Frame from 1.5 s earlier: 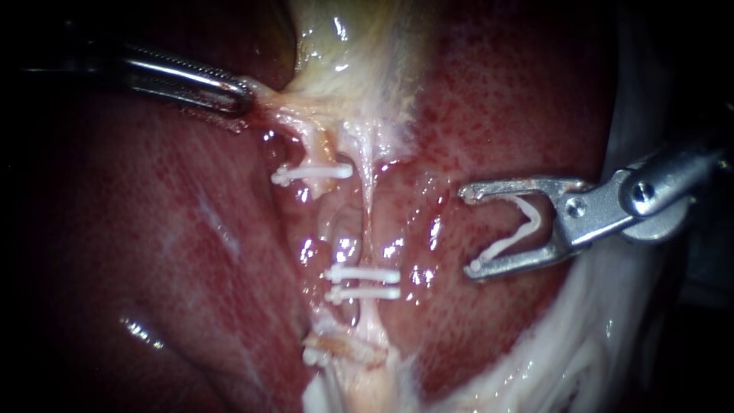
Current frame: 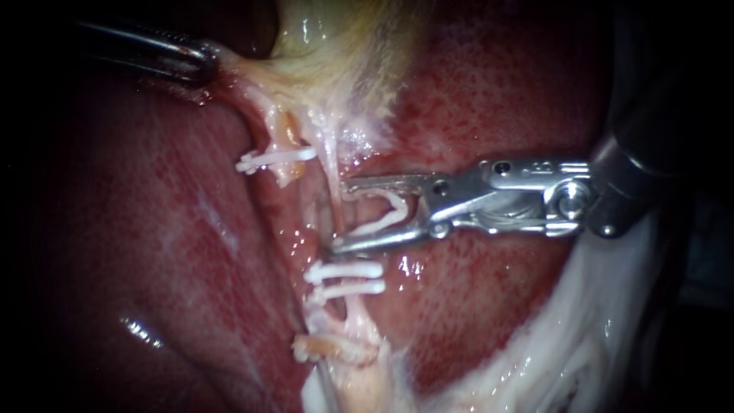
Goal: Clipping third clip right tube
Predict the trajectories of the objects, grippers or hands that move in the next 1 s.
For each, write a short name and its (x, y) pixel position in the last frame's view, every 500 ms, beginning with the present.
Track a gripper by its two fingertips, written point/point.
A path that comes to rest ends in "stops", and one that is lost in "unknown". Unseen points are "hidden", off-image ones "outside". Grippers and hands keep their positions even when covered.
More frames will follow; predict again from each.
white surgical clip: (377, 215) (353, 215) (348, 215)
right gripper: (343, 186)/(330, 248) (307, 191)/(304, 248) (298, 204)/(298, 241)

